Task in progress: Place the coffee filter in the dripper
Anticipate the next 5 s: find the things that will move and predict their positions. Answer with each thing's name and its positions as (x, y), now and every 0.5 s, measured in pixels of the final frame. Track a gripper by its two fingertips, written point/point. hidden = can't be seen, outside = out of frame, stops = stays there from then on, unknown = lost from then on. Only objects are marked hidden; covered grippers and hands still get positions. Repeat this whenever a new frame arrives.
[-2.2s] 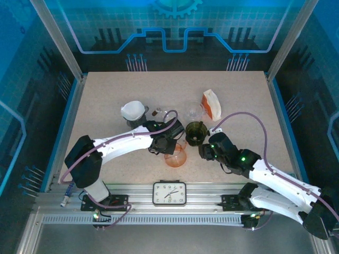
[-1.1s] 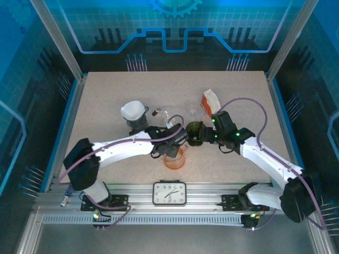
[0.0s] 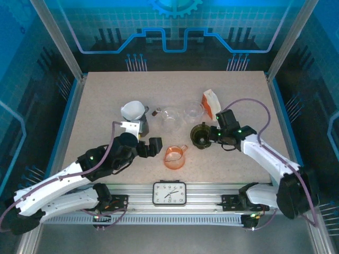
dark green dripper: (201, 136) (191, 141) (180, 146) (174, 148) stops
robot's left gripper: (141, 136)/(160, 139) (134, 138)/(153, 139) (132, 140)/(151, 140) stops
robot's right gripper: (211, 135)/(211, 136) (194, 138)/(195, 138) (184, 144)/(184, 144) (182, 144)/(184, 143) (180, 141)/(190, 138) (203, 113)/(213, 113) (205, 102)/(210, 102) (206, 101)/(210, 100) stops

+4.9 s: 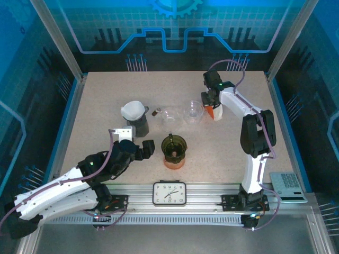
white paper coffee filter: (214, 104) (214, 104) (214, 104) (213, 104) (210, 106) (198, 130) (184, 146) (179, 147) (177, 147) (174, 145) (173, 145)
robot's right gripper: (209, 101)/(210, 101) (209, 101)/(211, 101) (210, 101)/(211, 101) (212, 97)/(212, 97) (212, 100)/(212, 99) (203, 126)/(204, 126) (187, 143)/(188, 143) (177, 143)/(178, 143) (175, 146)/(176, 146) (174, 151)/(174, 151) (171, 153)/(177, 146)

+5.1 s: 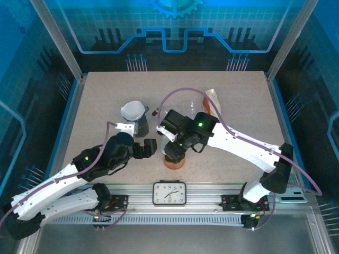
robot's left gripper: (136, 140)/(155, 141) (149, 139)/(161, 140) (156, 141)/(162, 141) (159, 142)/(162, 142) (161, 139)/(162, 139) (161, 137)/(165, 137) (157, 134)/(170, 134) (159, 147)/(169, 149) (160, 149)/(165, 150) stops
robot's right gripper: (171, 152)/(178, 144) (180, 142)/(190, 135) (184, 139)/(190, 135) (184, 139)/(185, 139) (183, 142)/(185, 140) (183, 141)/(194, 135) (184, 136)/(197, 130) (186, 139)/(198, 133) (186, 138)/(198, 132) (180, 143)/(191, 137) (177, 143)/(188, 136)

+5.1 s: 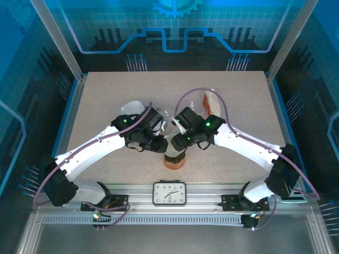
robot's left gripper: (161, 148)/(165, 149) (161, 148)/(166, 149) (157, 149)/(166, 150) (155, 143)/(166, 144) (159, 145)/(165, 145) (159, 145)/(165, 145) (161, 145)/(164, 145) (161, 145)/(164, 145) stops
robot's right gripper: (176, 144)/(188, 137) (176, 147)/(186, 140) (175, 148)/(186, 140) (175, 148)/(186, 141) (175, 148)/(186, 141) (175, 148)/(186, 141) (175, 148)/(186, 141) (176, 142)/(188, 134) (182, 142)/(192, 137) (181, 142)/(193, 136) (192, 138)/(206, 134)

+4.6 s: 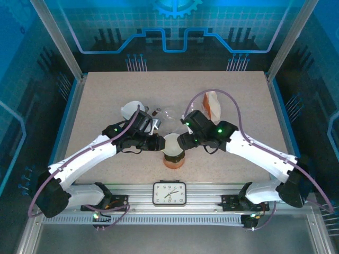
orange glass carafe: (175, 157) (175, 157) (175, 157) (172, 155) (166, 151) (159, 145) (153, 140) stops
dark green dripper: (174, 149) (174, 149) (174, 149) (171, 147) (165, 141) (157, 135) (150, 131) stops
white paper coffee filter: (173, 145) (173, 144) (173, 144) (170, 142) (164, 137) (156, 130) (149, 125) stops
robot's left gripper: (160, 146)/(165, 146) (158, 144)/(168, 144) (147, 135)/(163, 134) (139, 134)/(155, 133) (137, 134)/(153, 132) (129, 132)/(145, 130) (125, 132)/(141, 129) (125, 130)/(142, 128) (129, 132)/(147, 130) (129, 135)/(146, 132) (127, 135)/(144, 131)
robot's right gripper: (182, 141)/(194, 135) (194, 139)/(207, 135) (193, 162)/(204, 158) (184, 164)/(190, 162) (177, 160)/(183, 158) (166, 150)/(172, 149) (160, 144)/(166, 143) (163, 146)/(171, 144) (175, 125)/(184, 124) (175, 112)/(183, 110) (175, 114)/(179, 113)

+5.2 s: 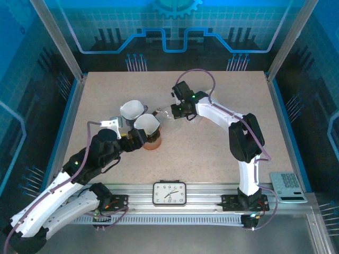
clear glass server with brown handle: (170, 117) (177, 125) (178, 137) (178, 150) (179, 155) stops
clear dripper: (194, 112) (194, 112) (194, 112) (194, 112) (194, 112) (193, 111) (192, 111) (191, 113) (193, 116) (191, 126) (184, 139)
robot's right gripper: (176, 114)/(178, 113) (186, 120)/(186, 120) (195, 140)/(195, 140) (187, 147)/(188, 147) (188, 139)/(198, 136) (200, 117)/(209, 119) (197, 113)/(204, 116) (198, 113)/(199, 114) (203, 115)/(204, 115) (205, 124)/(205, 124) (192, 139)/(193, 139)

